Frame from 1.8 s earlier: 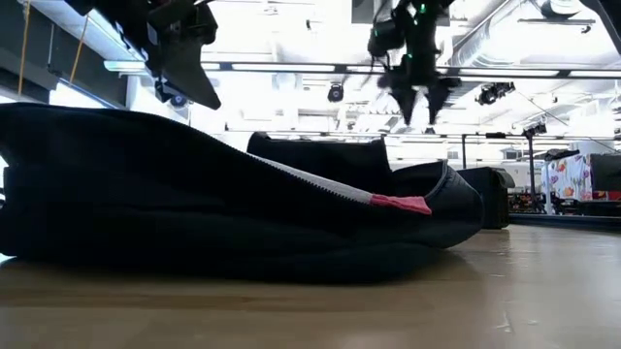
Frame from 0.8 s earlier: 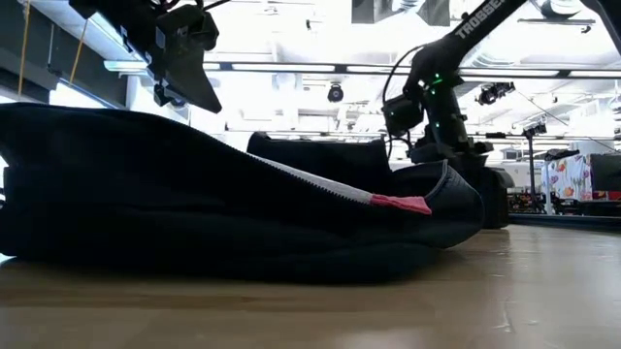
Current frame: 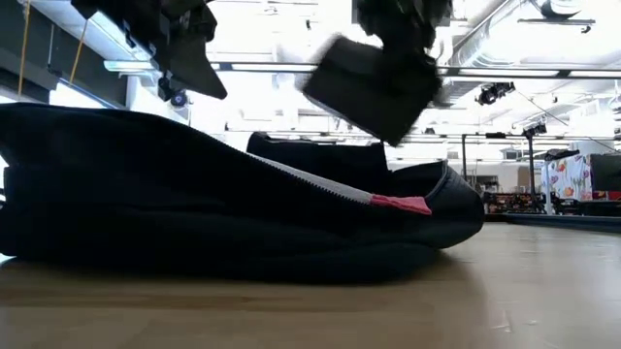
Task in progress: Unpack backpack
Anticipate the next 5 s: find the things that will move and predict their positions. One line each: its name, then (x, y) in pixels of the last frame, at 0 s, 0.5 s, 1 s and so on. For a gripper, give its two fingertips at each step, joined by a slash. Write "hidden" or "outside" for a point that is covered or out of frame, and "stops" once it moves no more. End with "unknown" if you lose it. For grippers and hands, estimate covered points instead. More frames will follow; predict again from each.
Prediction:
black backpack: (228, 196) (228, 196) (202, 197) (179, 198) (173, 198) (173, 198) (172, 198) (167, 199) (165, 201) (165, 201) (173, 186)
soft black pouch: (320, 167) (320, 168) (288, 172) (259, 174) (250, 174) (250, 174) (251, 174) (255, 176) (256, 179) (256, 177) hidden
black rectangular case: (371, 90) (319, 132) (299, 155) (259, 170) (238, 177) stops
robot's left gripper: (226, 98)/(226, 98) (209, 74)/(209, 74) (188, 82)/(188, 82) (191, 84)/(191, 84) (187, 90)/(187, 90) (148, 143)/(148, 142) (169, 174)/(171, 172) (178, 189)/(181, 186) (190, 180)/(193, 176) (189, 182)/(200, 173) (247, 85)/(247, 73)
robot's right gripper: (378, 94)/(385, 104) (325, 132)/(336, 131) (318, 172)/(330, 162) (245, 142)/(270, 145) (225, 126)/(256, 131) (280, 118)/(303, 120) (281, 121)/(298, 122) (317, 128)/(331, 131) (302, 160)/(328, 182) (282, 159)/(307, 185) (252, 69)/(253, 96)

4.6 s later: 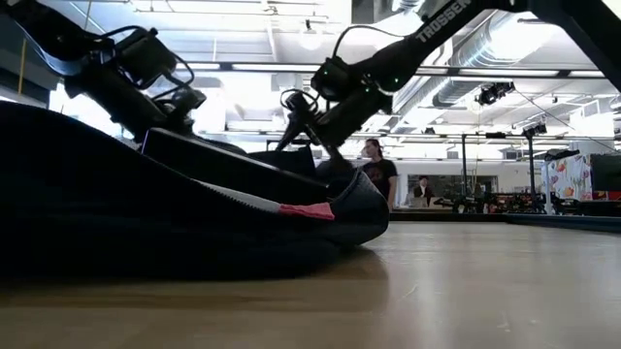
black backpack: (165, 201) (175, 182) (173, 171) (167, 184) (167, 178) (167, 173) (167, 167) (191, 141) (250, 142) (340, 165) (437, 182)
robot's left gripper: (196, 179)/(206, 169) (242, 54)/(240, 43) (167, 85)/(165, 77) (94, 138)/(92, 130) (64, 127)/(59, 118) (2, 115)/outside (5, 93)/outside (133, 29)/(132, 17) (119, 54)/(118, 43) (110, 84)/(110, 72) outside
robot's right gripper: (275, 157)/(298, 184) (256, 48)/(254, 74) (299, 75)/(297, 106) (322, 107)/(324, 136) (364, 101)/(341, 124) (387, 218)/(356, 220) (360, 244)/(354, 244) (364, 88)/(364, 88) (453, 67)/(452, 67) (544, 226)/(542, 226) (480, 129)/(473, 131)

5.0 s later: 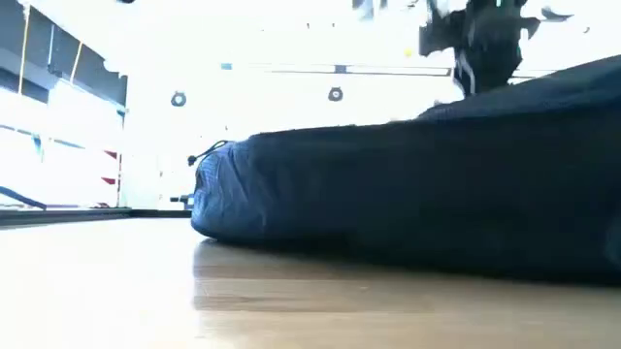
black backpack: (437, 182) (437, 180) (437, 180) (439, 160) (441, 141) (441, 143) (432, 174) (428, 176) (427, 176) (427, 174) (408, 174)
robot's left gripper: outside (200, 40)/(181, 34) (223, 142)/(189, 143) (228, 190)/(210, 192) (242, 98)/(242, 98) (239, 91)/(239, 91) (243, 90)/(243, 90) (235, 101)/(235, 101) (223, 102)/(194, 94) (224, 211)/(198, 213) (207, 177)/(207, 177)
robot's right gripper: (480, 129)/(473, 131) (474, 54)/(451, 75) outside/(435, 30) outside/(388, 60) outside/(311, 36) (253, 43)/(273, 62) (244, 59)/(249, 69) (268, 71)/(268, 71) (294, 28)/(294, 28) (291, 12)/(291, 12) (427, 233)/(427, 233)

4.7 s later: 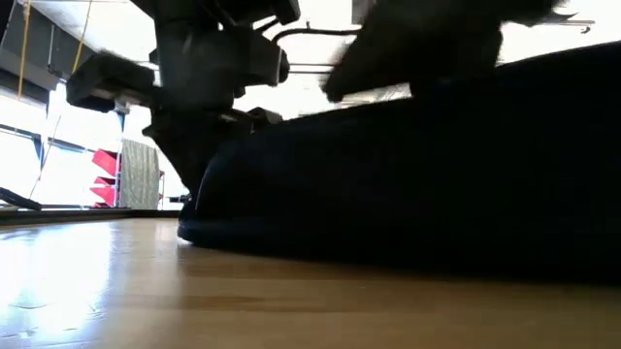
black backpack: (427, 173) (395, 175) (362, 178) (330, 181) (332, 185) (333, 190) (335, 194) (335, 187) (329, 183) (327, 188) (323, 187)
robot's left gripper: (211, 207)/(208, 207) (212, 169)/(212, 169) (244, 149)/(243, 149) (231, 155)/(223, 154) (231, 154)/(231, 154) (207, 165)/(207, 165) (184, 166)/(184, 166) (200, 132)/(182, 125) (259, 165)/(261, 155) (229, 178)/(229, 178) (206, 171)/(206, 171)
robot's right gripper: (318, 95)/(318, 95) (456, 218)/(456, 218) (352, 75)/(355, 82) (263, 88)/(274, 107) (269, 111)/(269, 115) (275, 98)/(275, 98) (323, 149)/(323, 149) (286, 99)/(286, 99) (268, 78)/(268, 78) (337, 167)/(337, 167) (295, 137)/(295, 137)

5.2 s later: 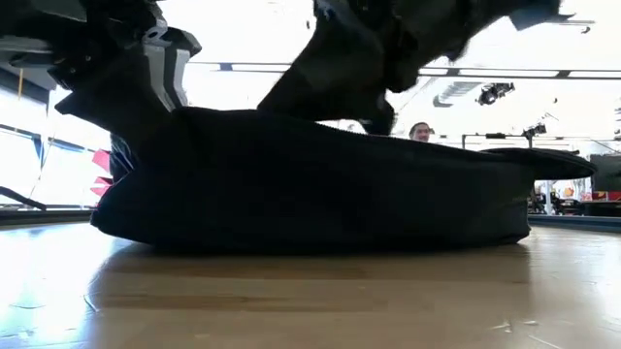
black backpack: (322, 186) (324, 187) (325, 187) (315, 192) (306, 197) (296, 202) (387, 193) (383, 174) (357, 167) (330, 163) (331, 163)
robot's left gripper: (206, 166)/(206, 166) (213, 159)/(213, 159) (217, 159)/(217, 159) (193, 159)/(193, 159) (116, 171)/(116, 171) (147, 180)/(147, 180) (211, 154)/(209, 157) (236, 64)/(224, 54) (200, 139)/(198, 150) (164, 68)/(152, 67) (256, 52)/(236, 34)
robot's right gripper: (261, 117)/(263, 121) (253, 123)/(252, 133) (233, 153)/(233, 162) (246, 152)/(246, 153) (370, 190)/(370, 190) (614, 233)/(614, 233) (454, 142)/(454, 142) (349, 98)/(349, 98) (371, 58)/(371, 58) (297, 49)/(297, 49) (299, 43)/(299, 43)

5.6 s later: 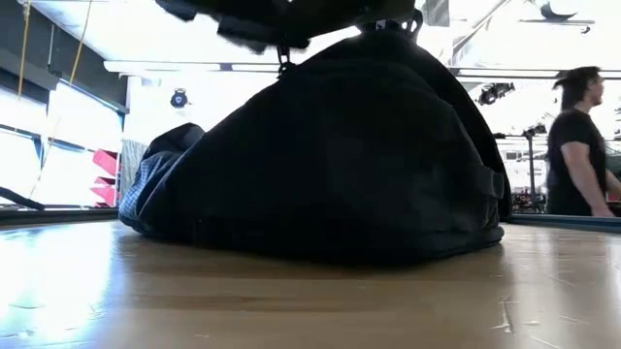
black backpack: (332, 163) (332, 163) (320, 167) (301, 173) (298, 175) (295, 176) (292, 171) (281, 163) (258, 172) (281, 182) (303, 176)
robot's left gripper: (300, 47)/(280, 31) (300, 110)/(275, 108) (305, 115)/(303, 115) (235, 126)/(235, 126) (238, 160)/(236, 162) (193, 83)/(174, 79) (271, 113)/(258, 119) (246, 81)/(246, 81) (139, 118)/(139, 118) (158, 139)/(153, 145) (145, 85)/(136, 82)
robot's right gripper: (289, 32)/(289, 32) (290, 33)/(290, 33) (303, 54)/(303, 54) (448, 142)/(448, 142) (383, 105)/(383, 105) (267, 67)/(267, 67) (269, 62)/(269, 62) (379, 159)/(379, 159) (483, 218)/(483, 218) (373, 95)/(373, 95) (247, 66)/(247, 66)

